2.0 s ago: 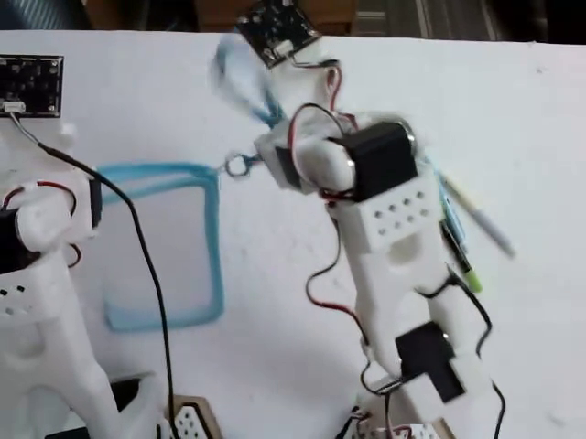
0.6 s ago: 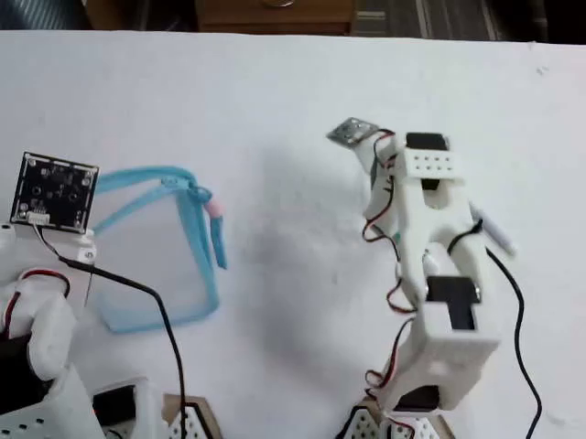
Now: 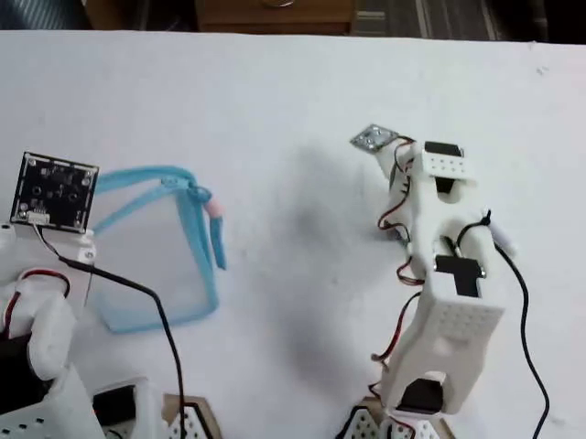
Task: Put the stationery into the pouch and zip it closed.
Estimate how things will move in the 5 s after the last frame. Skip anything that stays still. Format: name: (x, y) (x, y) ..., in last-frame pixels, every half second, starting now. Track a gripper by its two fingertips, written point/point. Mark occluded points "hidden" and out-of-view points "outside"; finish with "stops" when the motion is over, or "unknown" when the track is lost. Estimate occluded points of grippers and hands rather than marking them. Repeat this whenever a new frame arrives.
mesh pouch with blue trim: (150, 249) (150, 249) (150, 249) (150, 249) (150, 249) (150, 252) (150, 253) (151, 256) (151, 259) (150, 261) (148, 263)
pink eraser: hidden hidden hidden (180, 133) (144, 165) (136, 171) (138, 171) (135, 184) (139, 202) (142, 212) hidden
right gripper: (399, 238)/(418, 229) (383, 218)/(403, 207) (331, 176)/(353, 165) (164, 99)/(183, 95) (121, 142)/(143, 138) (108, 158)/(134, 150) (114, 173)/(145, 156) (118, 188)/(142, 174) (123, 207)/(146, 189) (128, 225)/(148, 204) (133, 242)/(148, 220)

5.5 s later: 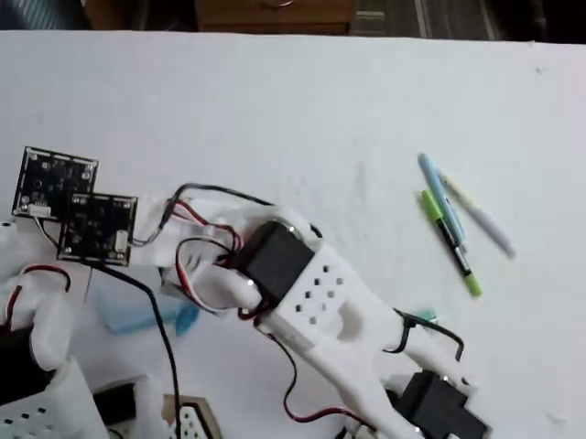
right gripper: (137, 259)/(148, 236) (128, 260)/(137, 233) (114, 268)/(127, 227) (126, 263)/(142, 213) (186, 232)/(211, 181) (246, 200)/(279, 149) (363, 219)/(400, 189) (422, 269)/(462, 259) (407, 299)/(448, 301) (393, 310)/(430, 324) (387, 314)/(418, 327)

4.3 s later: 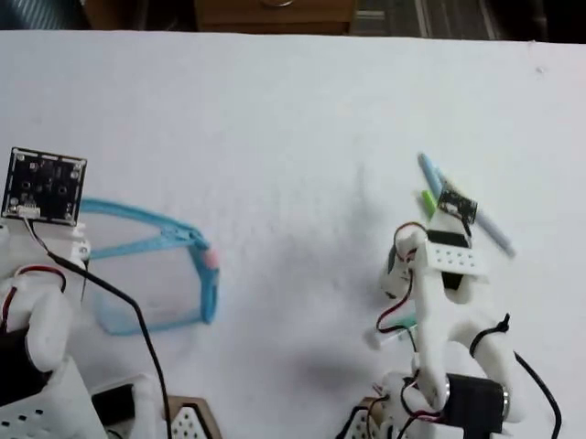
green and white glue stick: (404, 327) (401, 327) (393, 326) (373, 310) (303, 236) (233, 163) (155, 183) (125, 194) (129, 201) (127, 219) (125, 231)
right gripper: (396, 308)/(434, 320) (390, 313)/(423, 329) (382, 315)/(411, 324) (362, 298)/(388, 302) (293, 206)/(322, 209) (224, 114)/(255, 117) (134, 134)/(167, 132) (97, 148)/(131, 142) (102, 169)/(133, 155) (118, 201)/(154, 172) (153, 172)/(205, 131)

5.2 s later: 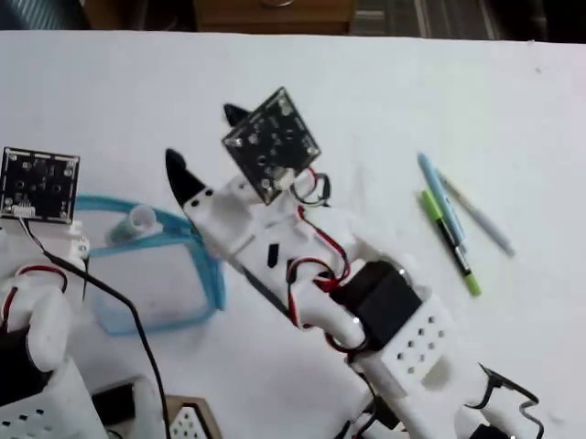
green and white glue stick: (125, 231) (125, 231) (125, 231) (125, 231) (125, 231) (125, 232) (113, 237) hidden hidden hidden hidden
right gripper: (169, 150)/(227, 106) (325, 183)/(373, 157) (388, 207)/(425, 192) (311, 218)/(337, 205) (235, 228)/(248, 217) (152, 224)/(162, 213) (125, 229)/(135, 219) (167, 211)/(177, 201) (371, 192)/(395, 182) (416, 202)/(448, 187) (415, 215)/(447, 199)

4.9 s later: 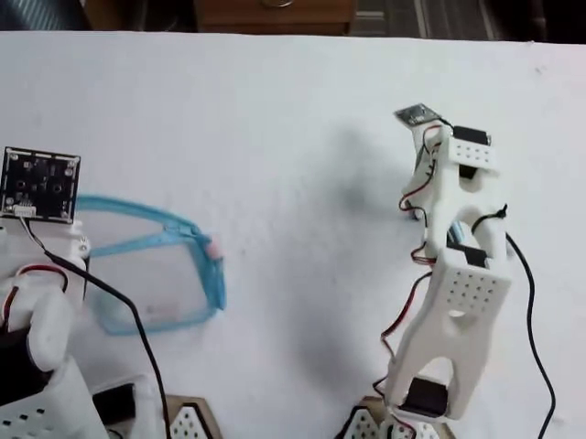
green and black marker: (451, 242) hidden hidden (292, 187) (193, 128) (120, 142) (126, 170) (120, 198) (115, 225) (109, 247) (106, 249)
light blue pen: (443, 203) (435, 210) (402, 218) (382, 222) hidden (389, 227) stops
right gripper: (413, 215)/(449, 197) (422, 218)/(439, 207) (348, 197)/(366, 187) (274, 133)/(296, 128) (178, 58)/(206, 57) (93, 78)/(122, 73) (111, 111)/(137, 105) (124, 121)/(160, 107) (137, 132)/(182, 109) (145, 154)/(178, 134) (151, 183)/(160, 176)

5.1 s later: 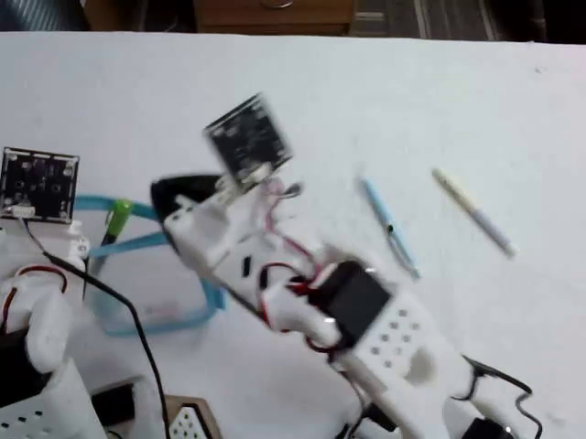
green and black marker: (105, 250) (103, 250) (103, 247) (100, 250) (90, 253) (108, 252) (108, 252) (108, 252) (108, 252) (108, 252) hidden
right gripper: (153, 187)/(161, 180) (122, 196)/(129, 188) (120, 216)/(125, 207) (114, 213)/(122, 204) (150, 274)/(158, 264) (291, 155)/(299, 144) (394, 192)/(407, 184) (322, 203)/(344, 190) (211, 203)/(234, 195) (118, 211)/(142, 205) (106, 235)/(129, 226)

